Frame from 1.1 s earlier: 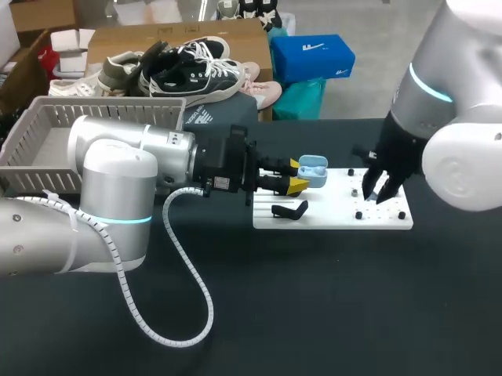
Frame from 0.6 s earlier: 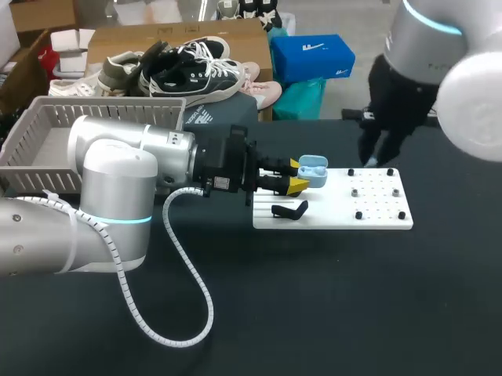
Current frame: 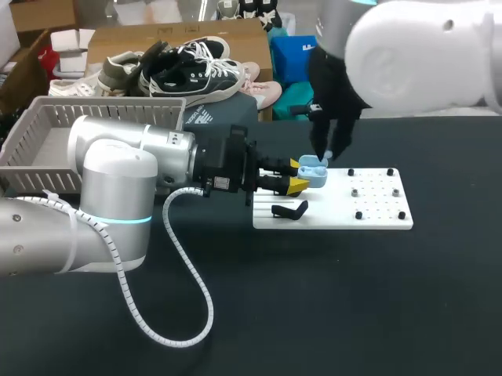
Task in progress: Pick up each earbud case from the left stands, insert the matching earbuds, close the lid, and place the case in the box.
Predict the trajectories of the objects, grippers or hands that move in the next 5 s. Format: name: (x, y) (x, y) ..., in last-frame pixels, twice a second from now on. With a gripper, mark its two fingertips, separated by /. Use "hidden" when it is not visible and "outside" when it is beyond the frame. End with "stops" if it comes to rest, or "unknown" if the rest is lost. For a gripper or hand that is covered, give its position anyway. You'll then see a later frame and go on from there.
light blue earbud: (327, 157) (320, 157) (316, 156) (314, 160) (310, 164) (309, 165) (309, 166) (308, 168) stops
robot's right gripper: (324, 157)/(332, 156) (312, 159)/(320, 158) (312, 158)/(320, 157) (308, 161)/(316, 160) (305, 164)/(312, 162) (305, 165)/(313, 163) (304, 165)/(311, 164) (304, 167)/(312, 166) (290, 154)/(333, 148) (316, 140)/(367, 143) (319, 152)/(368, 155)

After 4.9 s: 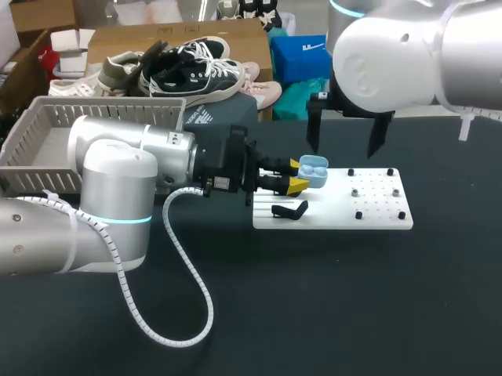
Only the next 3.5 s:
light blue earbud case: (312, 172) (312, 173) (312, 175) (285, 158) (216, 143) (158, 136) (141, 135) (158, 161)
robot's left gripper: (306, 173)/(306, 183) (306, 173)/(306, 183) (306, 173)/(306, 183) (279, 156)/(280, 166) (208, 143)/(212, 151) (143, 140)/(150, 146) (129, 130)/(138, 134) (145, 117)/(172, 132)
robot's right gripper: (319, 151)/(368, 154) (317, 156)/(366, 158) (317, 154)/(367, 157) (337, 148)/(387, 156) (341, 151)/(391, 160) stops

